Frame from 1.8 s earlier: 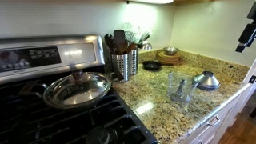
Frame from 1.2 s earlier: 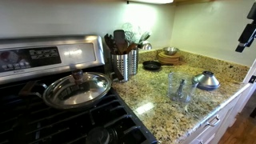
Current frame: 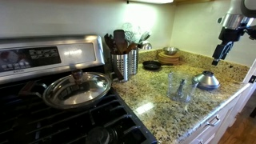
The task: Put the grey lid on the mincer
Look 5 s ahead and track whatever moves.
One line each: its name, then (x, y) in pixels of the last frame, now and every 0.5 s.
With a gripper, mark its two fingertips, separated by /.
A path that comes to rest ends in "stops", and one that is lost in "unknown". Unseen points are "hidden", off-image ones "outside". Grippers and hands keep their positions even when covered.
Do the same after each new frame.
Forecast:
grey conical lid: (206, 81) (206, 81) (206, 81) (206, 81) (206, 81) (206, 81) (204, 80) (201, 80) (202, 75) (205, 66) (208, 57)
gripper: (222, 59)/(215, 65) (220, 60)/(213, 65) (218, 65)/(211, 71) (214, 69)/(207, 74) (212, 70)/(205, 76) (209, 72)/(204, 76) (209, 71)/(204, 74) (205, 72)/(200, 74) (204, 70)/(200, 72) (208, 60)/(205, 63) (211, 47)/(209, 51)

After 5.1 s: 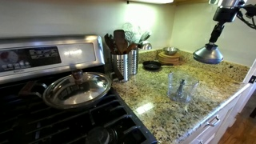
grey conical lid: (208, 54) (200, 56) (195, 60) (191, 66) (187, 70) (183, 73) (183, 73) (184, 72) (185, 72) (186, 72) (187, 73)
gripper: (210, 45)/(209, 49) (201, 43)/(202, 47) (194, 48)/(196, 53) (191, 56)/(193, 61) (186, 60)/(189, 65) (182, 63)/(184, 67) (182, 62)/(184, 66) (184, 62)/(186, 66) (185, 62)/(187, 66) (185, 62)/(187, 67) (186, 62)/(189, 67)

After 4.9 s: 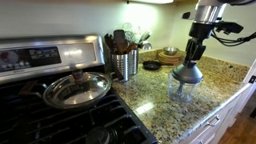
grey conical lid: (187, 73) (186, 73) (185, 73) (183, 74) (183, 74) (183, 74) (183, 75) stops
gripper: (186, 62)/(189, 67) (186, 62)/(189, 67) (185, 63)/(188, 68) (182, 63)/(185, 68) (182, 63)/(185, 68) (182, 63)/(185, 67) (182, 63)/(185, 67) (183, 65)/(186, 70) (184, 68)/(189, 76) (185, 65)/(190, 72) (188, 55)/(194, 61)

